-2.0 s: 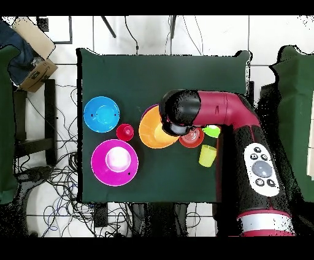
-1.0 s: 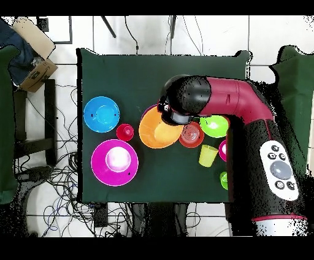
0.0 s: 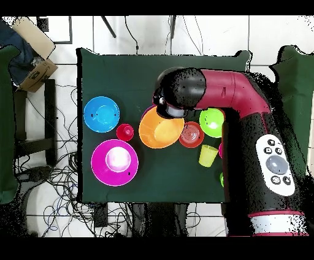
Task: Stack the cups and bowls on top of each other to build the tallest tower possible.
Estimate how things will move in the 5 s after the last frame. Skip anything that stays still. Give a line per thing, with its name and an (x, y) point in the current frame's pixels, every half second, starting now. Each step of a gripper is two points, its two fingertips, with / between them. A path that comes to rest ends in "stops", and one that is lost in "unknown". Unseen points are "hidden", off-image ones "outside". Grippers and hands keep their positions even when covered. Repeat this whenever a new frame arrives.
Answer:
gripper: (166, 100)/(177, 102) (168, 99)/(179, 101) (177, 99)/(188, 102) (192, 99)/(203, 102) (193, 100)/(204, 103) (190, 99)/(201, 101) (181, 98)/(192, 100) stops

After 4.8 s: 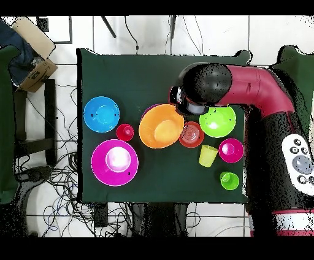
gripper: (180, 98)/(192, 100) (180, 99)/(192, 100) (181, 99)/(192, 101) (180, 99)/(192, 101) (178, 99)/(189, 101) (177, 102)/(188, 103) (176, 102)/(188, 104) (176, 100)/(187, 102) (175, 101)/(186, 102) (174, 102)/(185, 103) (174, 103)/(185, 105)

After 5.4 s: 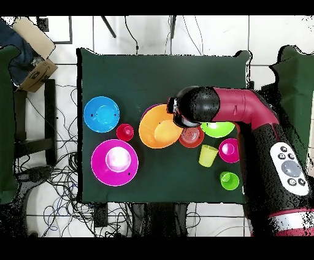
gripper: (177, 105)/(187, 106) (175, 108)/(185, 109) (176, 110)/(186, 111) (181, 111)/(181, 111) (184, 112)/(184, 112) (184, 112)/(184, 112) (184, 112)/(184, 112) (184, 112)/(184, 112) (179, 111)/(189, 113) stops

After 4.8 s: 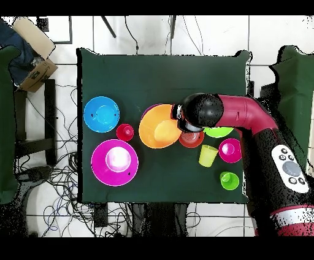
gripper: (179, 112)/(189, 113) (180, 113)/(190, 115) (180, 117)/(190, 119) (180, 129)/(190, 131) (179, 132)/(189, 134) (180, 131)/(189, 133) (176, 135)/(186, 136) (175, 138)/(184, 139) (175, 137)/(185, 138) (175, 137)/(185, 138) (180, 136)/(189, 137)

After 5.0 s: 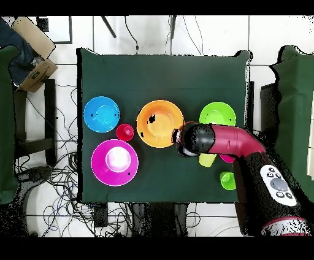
gripper: (181, 137)/(191, 139) (187, 134)/(197, 137) (194, 120)/(204, 123) (200, 114)/(210, 117) (200, 112)/(210, 115) (197, 112)/(207, 115) (192, 115)/(202, 118) (192, 113)/(201, 116) (194, 110)/(203, 113) (201, 106)/(212, 109) (204, 102)/(215, 105)

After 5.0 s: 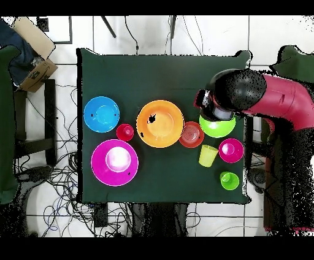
gripper: (204, 102)/(216, 106) (199, 101)/(211, 104) (189, 108)/(201, 111) (181, 118)/(193, 120) (173, 121)/(185, 123) (170, 119)/(182, 120) (163, 118)/(175, 119) (152, 122)/(164, 122) (146, 124)/(157, 124) (148, 125)/(159, 126) (149, 126)/(161, 127)

